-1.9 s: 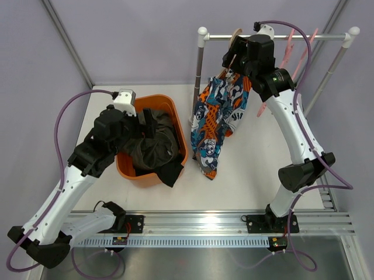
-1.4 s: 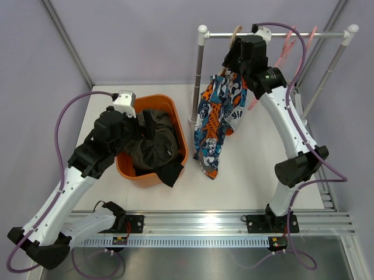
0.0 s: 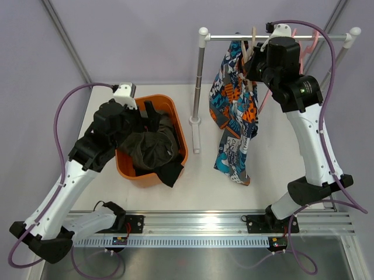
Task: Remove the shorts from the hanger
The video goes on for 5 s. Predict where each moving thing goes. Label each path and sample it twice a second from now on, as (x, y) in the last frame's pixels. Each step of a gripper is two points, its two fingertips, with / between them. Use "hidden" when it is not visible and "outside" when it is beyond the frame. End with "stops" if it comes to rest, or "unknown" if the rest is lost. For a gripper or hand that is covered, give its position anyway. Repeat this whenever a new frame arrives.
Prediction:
blue and orange patterned shorts: (235, 110) (236, 123) (238, 138) (239, 152) (240, 155) (238, 156) (240, 160) (241, 162) (243, 163) (237, 166) (219, 169)
beige hanger: (248, 70) (247, 83) (245, 98) (244, 112) (244, 114) (243, 116) (244, 120) (243, 121) (244, 121) (248, 113) (249, 96)
pink hanger: (276, 73) (280, 72) (284, 72) (289, 71) (286, 71) (283, 71) (283, 71) (283, 71) (283, 72) stops
robot's left gripper: (138, 113)/(161, 115) (178, 92)/(199, 95) (215, 95)/(236, 99) (214, 96)/(235, 100) (213, 99)/(230, 102) (219, 99)/(221, 99) (214, 95)/(215, 95) (210, 92)/(210, 92) (211, 87)/(211, 87) (220, 107)/(220, 107) (220, 124)/(221, 125)
robot's right gripper: (247, 66)/(247, 66) (247, 84)/(248, 84) (242, 103)/(242, 103) (242, 107)/(242, 107) (242, 110)/(242, 110) (240, 112)/(241, 112) (244, 117)/(245, 116) (241, 119)/(242, 119) (246, 121)/(247, 120) (250, 113)/(250, 113) (248, 78)/(248, 78)

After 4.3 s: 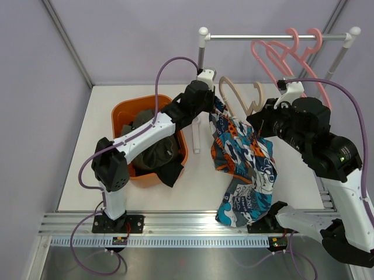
blue and orange patterned shorts: (244, 166) (226, 168) (208, 170) (178, 142) (138, 110) (136, 125) (138, 133) (140, 134) (143, 135) stops
beige hanger: (247, 120) (248, 102) (249, 85) (250, 85) (253, 92) (254, 99) (255, 102) (255, 104) (253, 105) (255, 96) (257, 85)
robot's left gripper: (214, 99)/(214, 99) (228, 116)/(228, 117) (208, 121)/(208, 121) (156, 10)/(157, 10) outside (140, 51)/(141, 51) (149, 107)/(149, 107) (163, 126)/(163, 126) (154, 127)/(165, 119) (143, 115)/(159, 106) (135, 98)/(153, 91)
robot's right gripper: (250, 117)/(250, 117) (247, 96)/(247, 96) (252, 63)/(253, 63) (253, 74)/(254, 74) (255, 77)/(256, 77) (254, 84)/(255, 84) (254, 86)/(255, 86) (257, 88)/(258, 88) (256, 90)/(256, 90) (248, 85)/(249, 85) (255, 72)/(256, 72)

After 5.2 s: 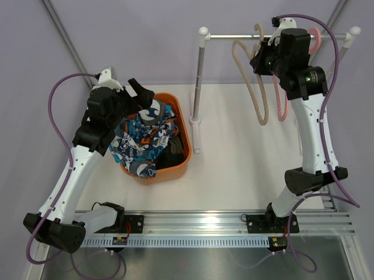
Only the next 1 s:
beige hanger: (254, 75) (248, 75) (246, 75)
robot's right gripper: (253, 62)/(254, 62) (248, 62)/(249, 62) (244, 65)/(249, 66)

